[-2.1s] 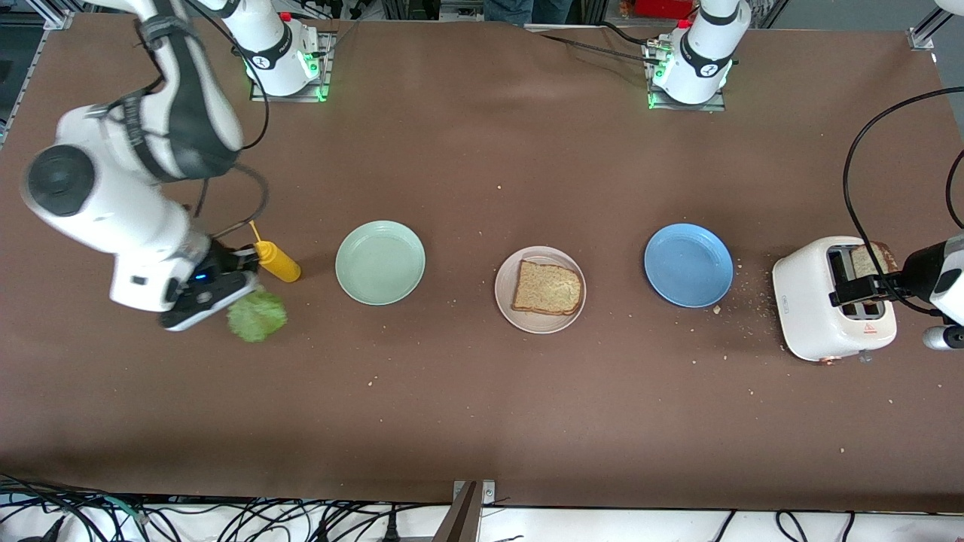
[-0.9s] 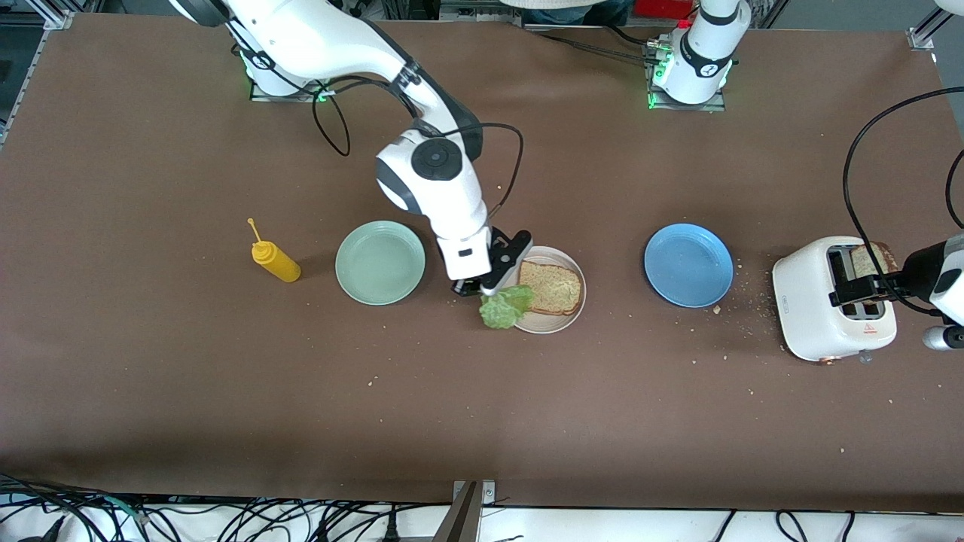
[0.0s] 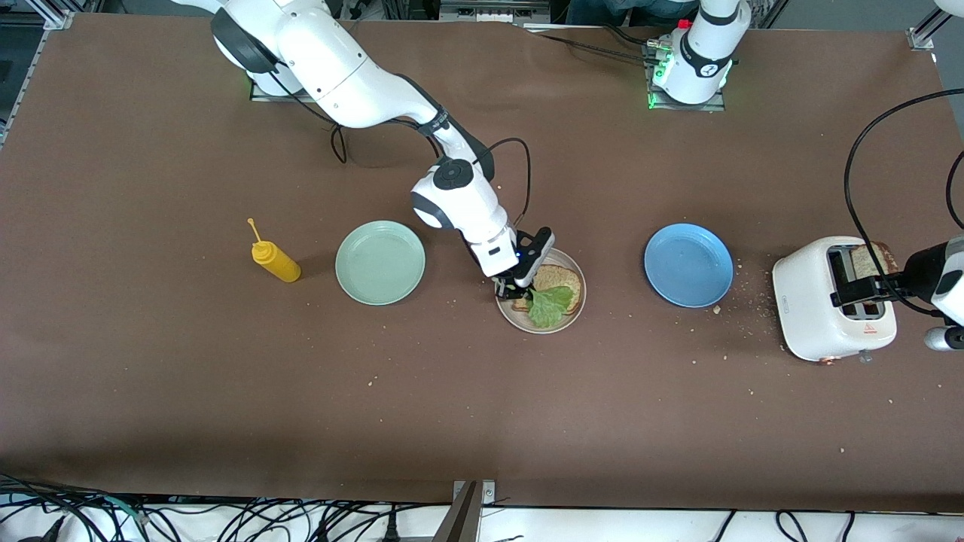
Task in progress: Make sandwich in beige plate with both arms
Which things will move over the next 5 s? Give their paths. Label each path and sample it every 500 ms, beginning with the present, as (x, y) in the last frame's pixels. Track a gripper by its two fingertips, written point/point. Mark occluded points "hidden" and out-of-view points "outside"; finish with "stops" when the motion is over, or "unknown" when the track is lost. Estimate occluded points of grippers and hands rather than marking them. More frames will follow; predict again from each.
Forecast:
slice of bread: (871, 267) (871, 270) (872, 273) (874, 275) (882, 274) (895, 270) (888, 263) (780, 265) (700, 268) (645, 270) (590, 272)
robot's left gripper: (833, 300)/(886, 295) (846, 301)/(897, 294) (873, 270)/(925, 266) (858, 263)/(900, 260) (871, 263)/(885, 263) (903, 254)/(908, 254) (915, 247)/(920, 247) (802, 247)/(804, 249) (664, 257)/(665, 258) (633, 256)/(634, 257) (600, 259)/(601, 260)
robot's right gripper: (532, 298)/(533, 295) (537, 296)/(544, 285) (529, 306)/(551, 274) (513, 302)/(537, 269) (411, 286)/(450, 253) (217, 282)/(273, 256) (94, 297)/(155, 284) (90, 289)/(142, 289) (81, 277)/(136, 278) (78, 276)/(133, 277) (74, 273)/(129, 275)

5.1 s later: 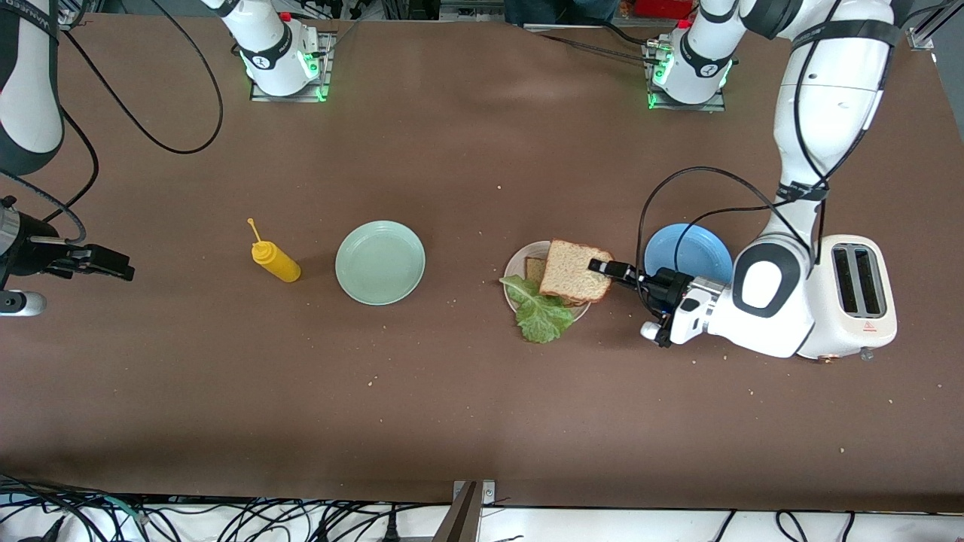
slice of bread: (575, 273) (565, 274) (555, 275) (560, 280) (566, 284) stops
robot's left gripper: (591, 262)/(592, 263) (575, 266)/(577, 268) (566, 265)/(567, 267) (576, 270)/(581, 279) (589, 273)/(597, 291) (596, 290)/(606, 305) (613, 304)/(625, 315) (675, 307)/(700, 313) (744, 300)/(786, 302) (792, 283)/(845, 284) (820, 242)/(879, 240)

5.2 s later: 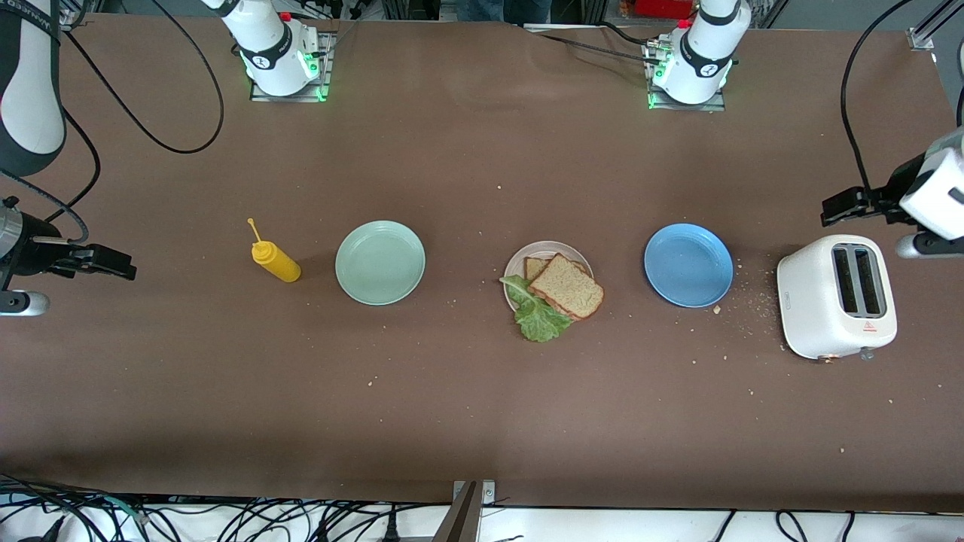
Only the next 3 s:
robot's left gripper: (824, 221)/(883, 219) (847, 187)/(911, 182) (842, 181)/(906, 181) (834, 187)/(897, 187) (831, 192)/(893, 193) stops

